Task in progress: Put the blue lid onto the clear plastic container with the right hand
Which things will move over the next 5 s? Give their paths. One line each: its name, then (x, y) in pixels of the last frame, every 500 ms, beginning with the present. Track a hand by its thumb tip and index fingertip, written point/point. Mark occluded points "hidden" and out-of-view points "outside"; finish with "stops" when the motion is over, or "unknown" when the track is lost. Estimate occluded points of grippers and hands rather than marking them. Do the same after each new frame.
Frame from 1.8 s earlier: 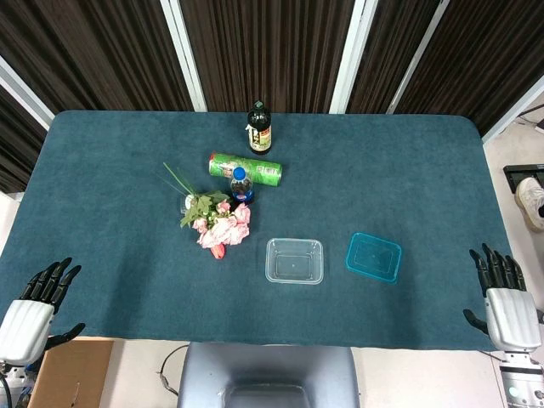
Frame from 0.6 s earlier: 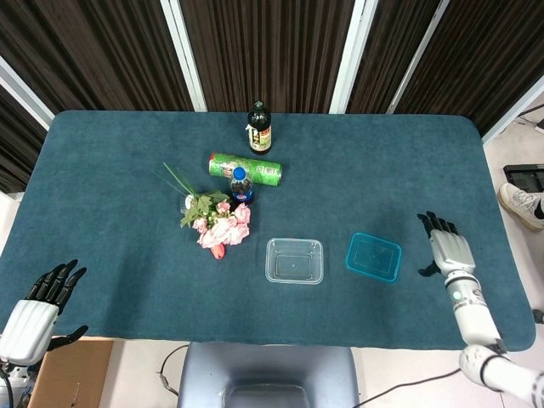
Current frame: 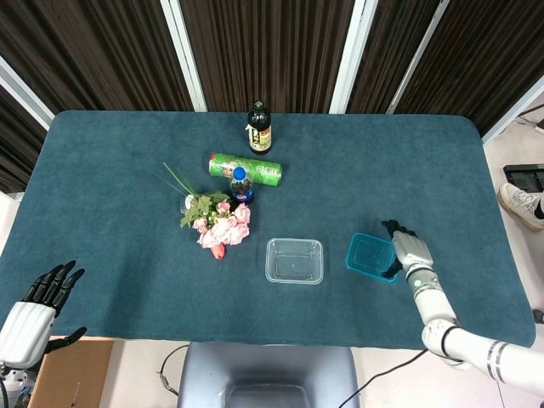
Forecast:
blue plastic lid: (373, 257) (373, 257) (372, 257) (373, 257) (373, 256) (373, 252) (368, 243) (337, 243) (298, 250) (295, 256) (296, 260)
right robot hand: (382, 275)/(382, 223) (376, 278)/(374, 226) (370, 279)/(366, 227) (369, 280)/(365, 228) (369, 279)/(366, 229) (369, 275)/(367, 226) (362, 265)/(361, 216) (334, 268)/(326, 215) (298, 278)/(284, 222) (298, 282)/(283, 229) (300, 285)/(285, 233)

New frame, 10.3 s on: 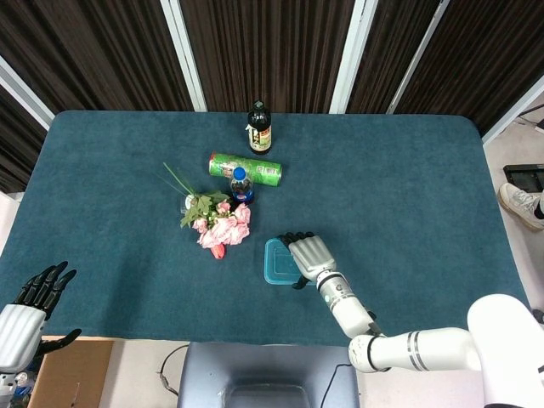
right robot hand: (293, 286)/(279, 236) (294, 286)/(280, 236) (296, 286)/(280, 233) (297, 286)/(281, 233) (299, 286)/(281, 233) (302, 284)/(285, 232) (312, 275)/(297, 230) (313, 268)/(296, 229) (313, 272)/(294, 234) (313, 274)/(295, 238) (313, 274)/(295, 239)

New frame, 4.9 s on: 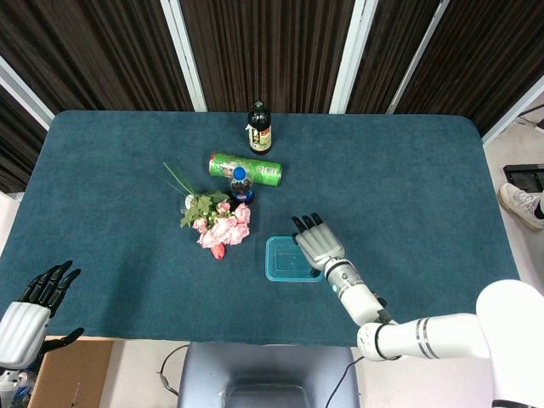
right robot hand: (313, 274)/(295, 239) (314, 274)/(296, 239) (314, 273)/(296, 239) (314, 273)/(296, 239) (313, 273)/(296, 238) (307, 271)/(290, 236) (297, 271)/(281, 236) (292, 272)/(276, 238) stops

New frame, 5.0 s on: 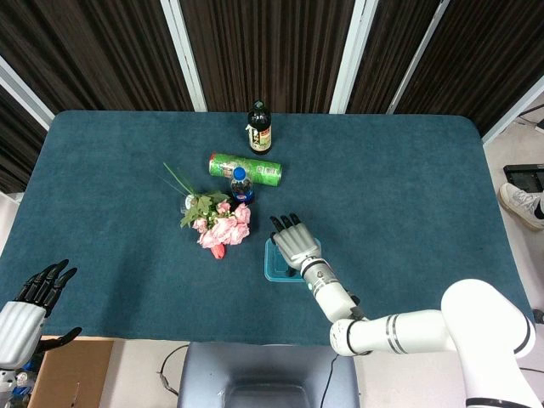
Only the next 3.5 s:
right robot hand: (288, 274)/(273, 241) (287, 275)/(273, 241) (287, 274)/(273, 241) (291, 271)/(276, 236) (319, 264)/(303, 220) (398, 287)/(388, 226) (448, 302)/(459, 241) (456, 301)/(473, 241)

